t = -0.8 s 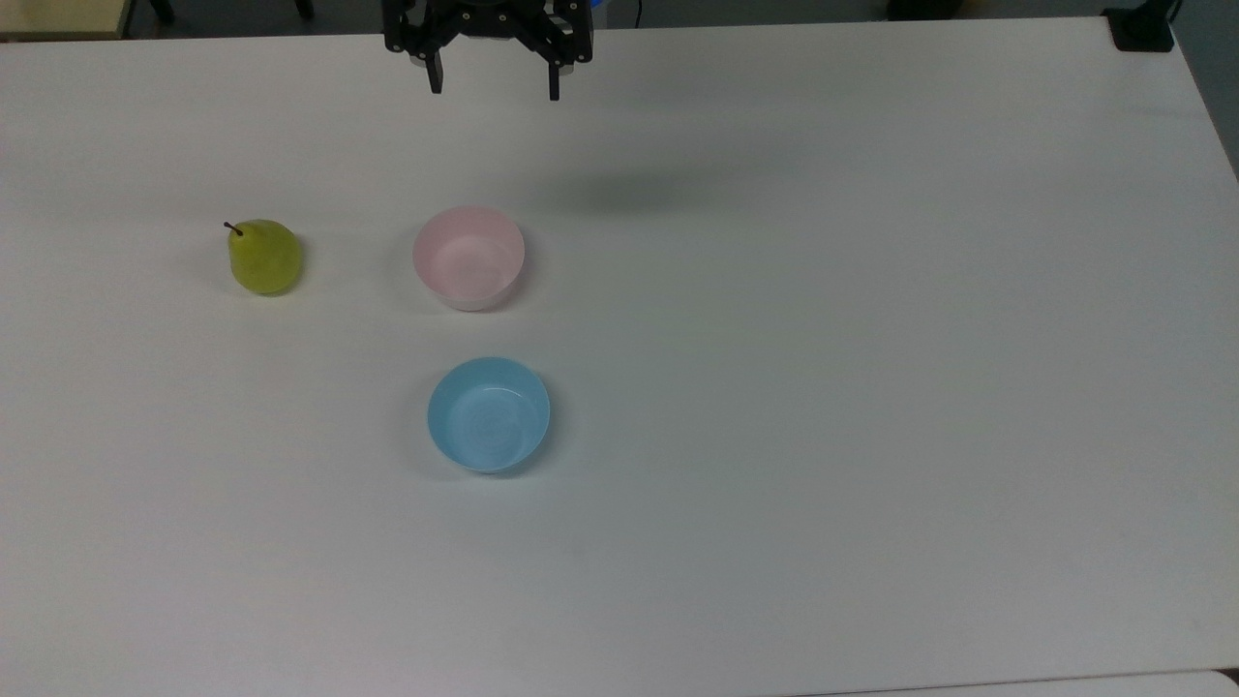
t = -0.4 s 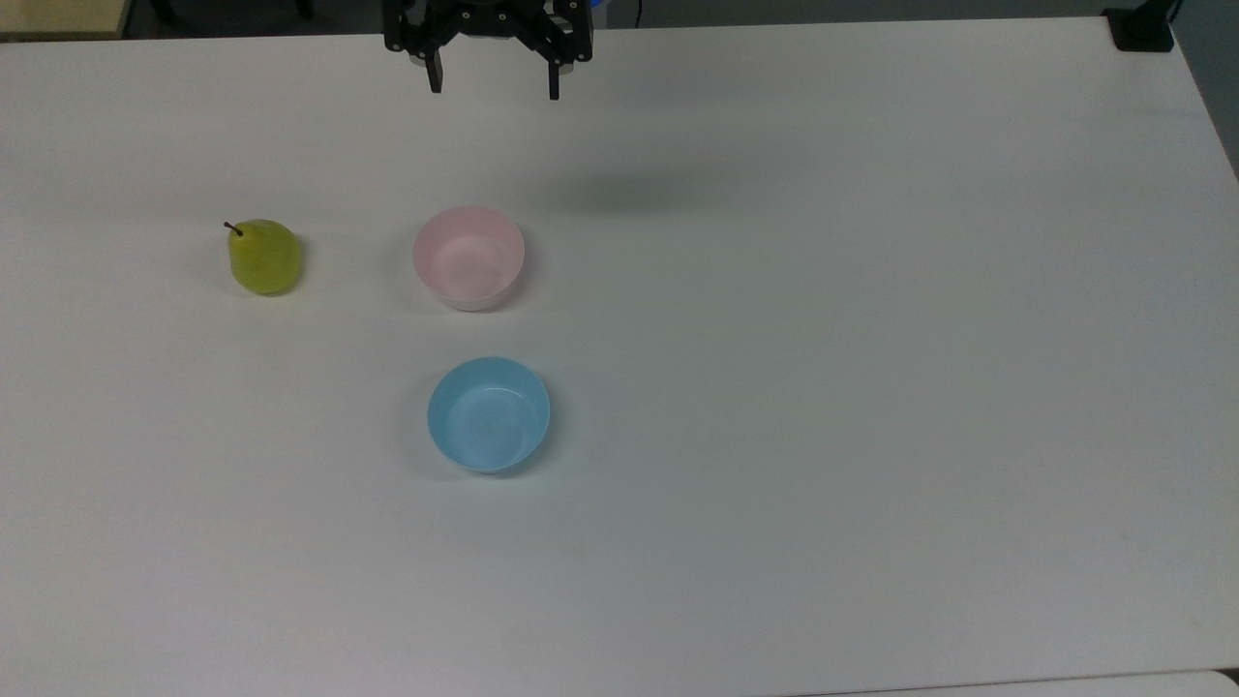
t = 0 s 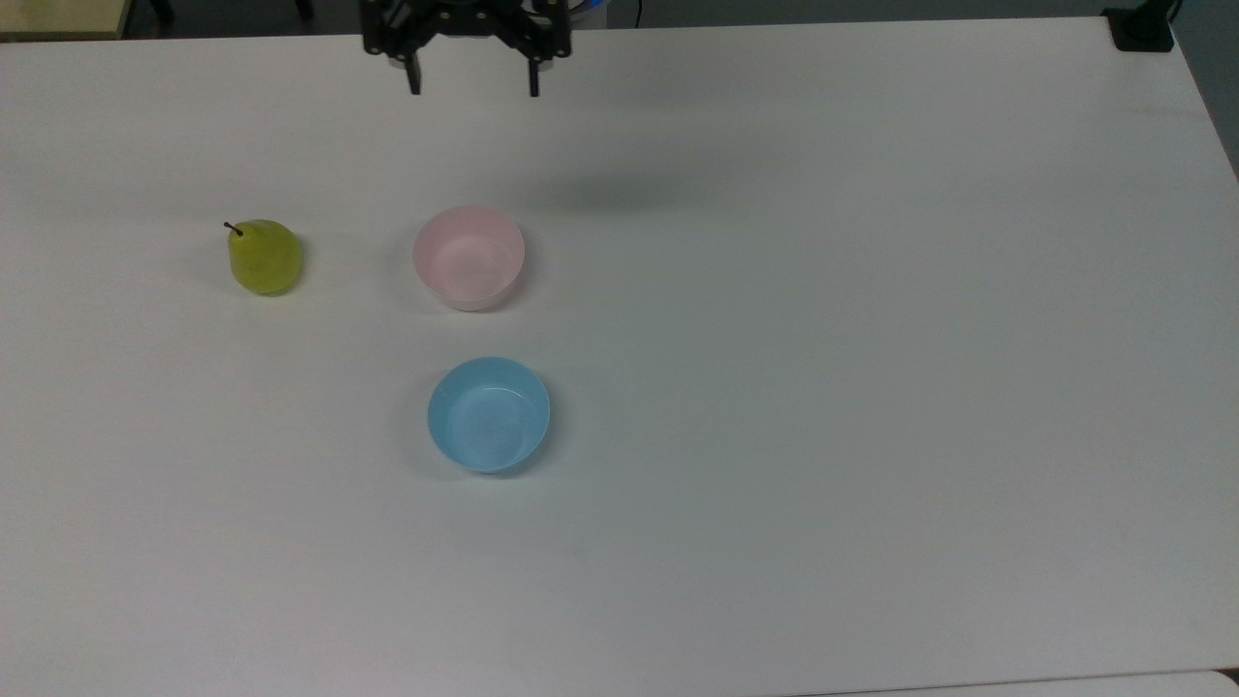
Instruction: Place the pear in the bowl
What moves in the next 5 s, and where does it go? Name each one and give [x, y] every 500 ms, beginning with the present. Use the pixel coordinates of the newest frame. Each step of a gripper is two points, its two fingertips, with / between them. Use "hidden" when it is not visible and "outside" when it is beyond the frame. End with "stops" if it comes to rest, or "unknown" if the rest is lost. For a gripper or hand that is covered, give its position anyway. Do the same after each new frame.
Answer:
green pear: [265, 257] [265, 257] [265, 257] [265, 257] [257, 257] [256, 245] [326, 239] [437, 246] [475, 253] [487, 256] [490, 256]
gripper: [420, 89]/[529, 93] [265, 93]/[371, 100] [198, 174]/[294, 182] [201, 236]/[288, 244] [216, 270]/[277, 273] [209, 254]/[270, 257] [291, 250]/[353, 254] [411, 254]/[472, 262] [448, 262]/[507, 268] [435, 266]/[519, 275] [426, 223]/[520, 233]

